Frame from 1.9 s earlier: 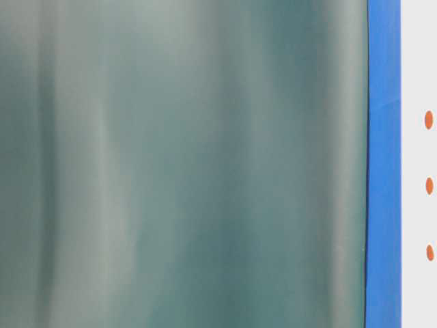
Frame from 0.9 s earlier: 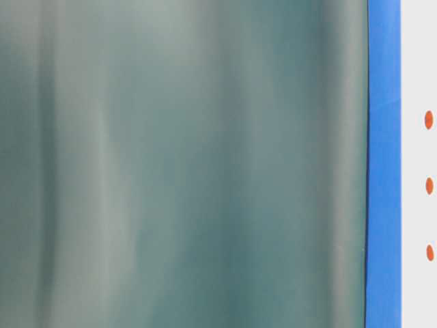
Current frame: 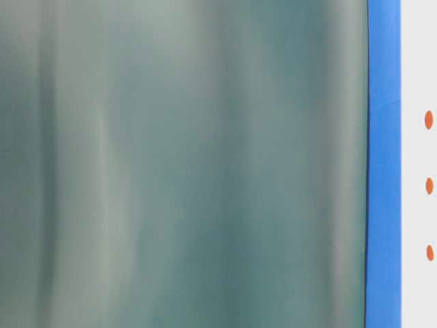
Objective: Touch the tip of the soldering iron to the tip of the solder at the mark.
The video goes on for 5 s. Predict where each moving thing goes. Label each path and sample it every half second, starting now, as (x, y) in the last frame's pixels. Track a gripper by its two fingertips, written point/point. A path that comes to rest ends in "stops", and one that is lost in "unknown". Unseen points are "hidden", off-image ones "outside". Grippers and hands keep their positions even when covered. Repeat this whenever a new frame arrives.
yellow solder wire: hidden hidden hidden hidden hidden hidden (374, 277) (372, 277) (396, 298) (417, 304) (434, 303)
left gripper: outside outside outside outside outside outside (369, 301)/(367, 297) (368, 300)/(365, 296) (389, 321)/(387, 320) (409, 327)/(406, 327) (426, 327)/(423, 327)

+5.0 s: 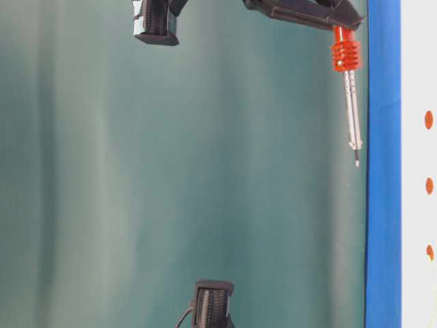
red-handled soldering iron: (346, 55) (356, 85) (386, 121) (399, 128) (400, 129) (399, 130) (399, 130) (399, 130) (399, 130) (393, 125) (366, 105)
yellow solder wire: (435, 303) (435, 303) (435, 303) (435, 303) (435, 302) (435, 301) (435, 301) (422, 302) (406, 304) (381, 311) (380, 312)
left gripper: (426, 327)/(423, 327) (426, 327)/(423, 327) (426, 327)/(423, 327) (426, 327)/(423, 327) (426, 327)/(424, 327) (427, 327)/(424, 327) (427, 327)/(425, 327) (414, 327)/(412, 327) (397, 327)/(395, 327) (373, 327)/(370, 327) (371, 327)/(369, 327)
right gripper: (362, 19)/(357, 19) (371, 65)/(366, 65) (402, 102)/(397, 101) (416, 109)/(411, 108) (417, 109)/(412, 108) (417, 109)/(412, 109) (417, 109)/(412, 109) (417, 109)/(412, 109) (417, 109)/(412, 109) (409, 105)/(405, 104) (382, 87)/(377, 86)

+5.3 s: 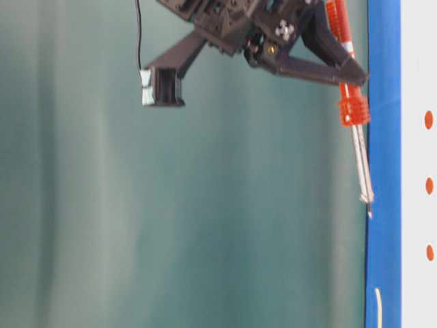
red-handled soldering iron: (352, 95) (351, 79) (351, 75) (352, 74) (362, 71) (387, 64) (397, 65) stops
yellow solder wire: (380, 313) (380, 313) (380, 304) (409, 275) (426, 258) stops
left gripper: (371, 327)/(368, 327) (371, 327)/(368, 327) (370, 327)/(367, 327) (406, 290)/(403, 287) (428, 267)/(425, 262) stops
right gripper: (367, 77)/(363, 77) (367, 57)/(362, 56) (367, 53)/(362, 52) (368, 51)/(363, 51) (379, 47)/(374, 47) (403, 38)/(398, 38) (414, 39)/(409, 39) stops

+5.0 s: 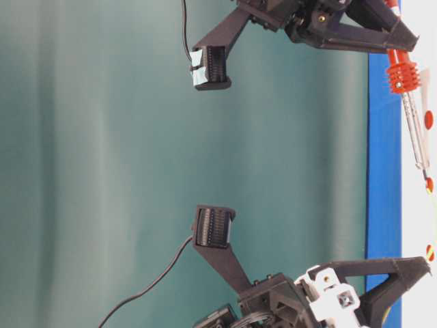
red-handled soldering iron: (400, 66) (400, 66) (400, 66) (400, 66) (399, 65) (371, 56) (361, 38) (351, 20) (356, 15) (365, 15) (379, 15)
yellow solder wire: (427, 258) (427, 258) (427, 258) (405, 264) (369, 272) (369, 272) (363, 258) (357, 245) (393, 218) (409, 209) (417, 205)
left gripper: (430, 268)/(427, 262) (430, 268)/(427, 262) (430, 268)/(427, 262) (406, 277)/(403, 271) (368, 291)/(365, 286) (368, 291)/(365, 285) (366, 269)/(362, 264) (364, 247)/(360, 242) (403, 213)/(400, 208) (424, 203)/(420, 197) (434, 201)/(429, 195)
right gripper: (417, 40)/(412, 40) (417, 40)/(412, 40) (417, 40)/(412, 40) (417, 40)/(412, 40) (416, 39)/(412, 39) (385, 28)/(380, 28) outside outside outside outside outside

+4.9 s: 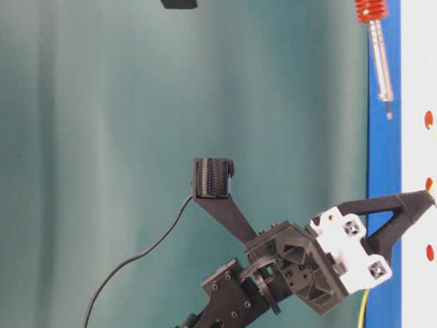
red-handled soldering iron: (373, 15) (396, 16) (405, 18) (405, 19) (405, 19) (405, 19) (405, 19) (405, 19) (405, 19) (395, 20) (385, 20)
yellow solder wire: (417, 205) (416, 204) (416, 202) (416, 201) (418, 199) (419, 198) (420, 199) (420, 199) (420, 199) (395, 222) (370, 244)
left gripper: (434, 201)/(430, 195) (431, 200)/(428, 194) (430, 198)/(427, 192) (431, 197)/(427, 190) (433, 195)/(429, 189) (434, 195)/(430, 189) (436, 195)/(432, 189) (436, 195)/(432, 189) (435, 196)/(431, 190) (406, 225)/(402, 219) (376, 255)/(372, 249)

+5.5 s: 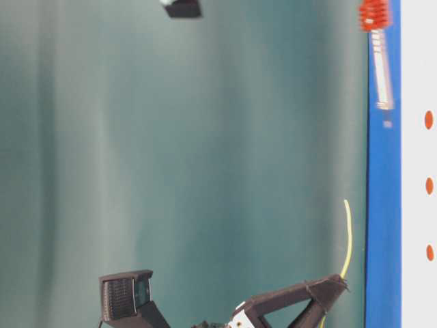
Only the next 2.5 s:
red-handled soldering iron: (376, 20) (323, 20) (322, 24) (421, 41) hidden hidden
yellow solder wire: (345, 266) (347, 267) (396, 277) hidden hidden hidden
left gripper: (347, 284)/(343, 279) (348, 286)/(344, 279) (394, 324)/(387, 315) outside outside outside

